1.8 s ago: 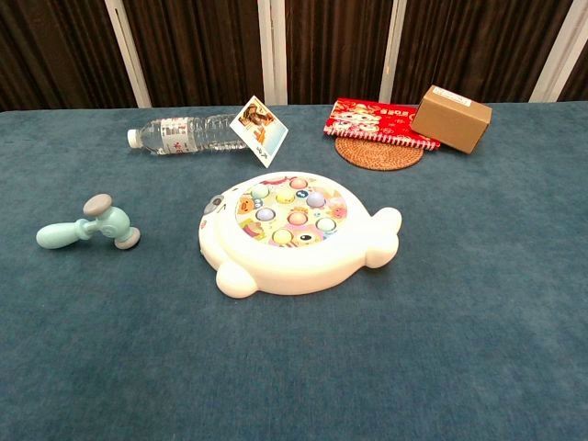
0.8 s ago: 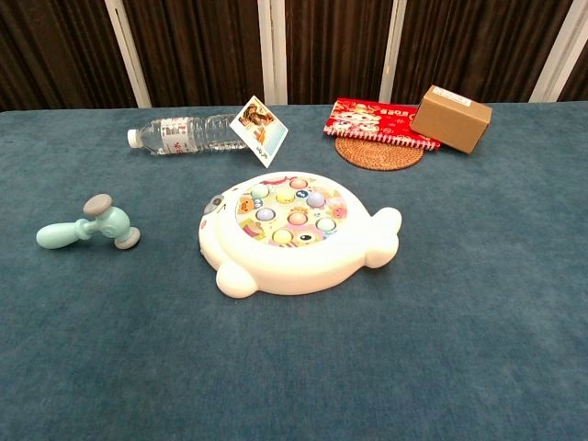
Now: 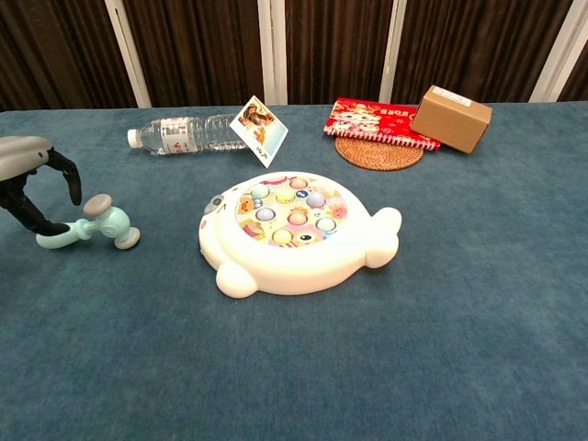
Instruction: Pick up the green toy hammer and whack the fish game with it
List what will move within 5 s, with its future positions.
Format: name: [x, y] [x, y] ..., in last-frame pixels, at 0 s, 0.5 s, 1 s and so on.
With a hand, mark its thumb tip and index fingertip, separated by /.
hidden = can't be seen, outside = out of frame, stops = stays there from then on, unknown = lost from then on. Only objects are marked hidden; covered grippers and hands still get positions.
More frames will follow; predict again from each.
green toy hammer: [93, 226] [93, 226] [93, 226] [93, 225] [93, 222] [96, 214] [99, 204] [101, 179] [143, 133] [213, 130] [244, 147]
five-fingered robot hand: [68, 228]/[77, 203] [93, 232]/[100, 201] [96, 236]/[103, 204] [98, 236]/[103, 206] [98, 230]/[103, 205] [99, 221]/[105, 198] [101, 211]/[106, 188] [103, 187]/[109, 163] [146, 142]/[151, 117] [219, 136]/[229, 112] [243, 153]/[260, 127]

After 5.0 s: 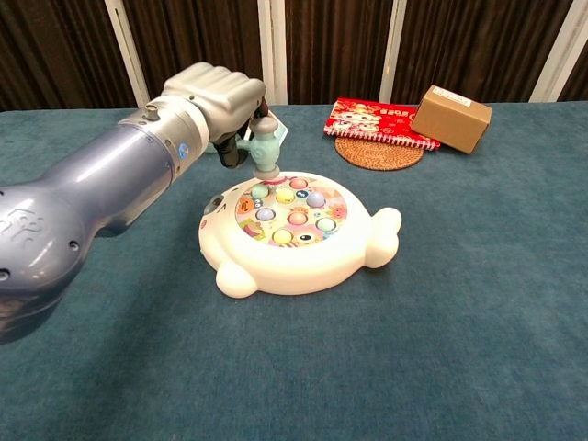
green toy hammer: [244, 147] [238, 160] [244, 155] [259, 151] [265, 159] [257, 157] [209, 144] [107, 172] [88, 206] [87, 226] [85, 228]
five-fingered robot hand: [243, 153]/[260, 127] [237, 168]/[255, 141] [245, 162]/[261, 136] [260, 159]/[277, 131] [265, 167]/[283, 140] [259, 164]/[277, 138] [213, 153]/[229, 125] [109, 181]/[121, 152] [89, 214]/[101, 187] [88, 237]/[99, 207] [84, 238]/[95, 206]

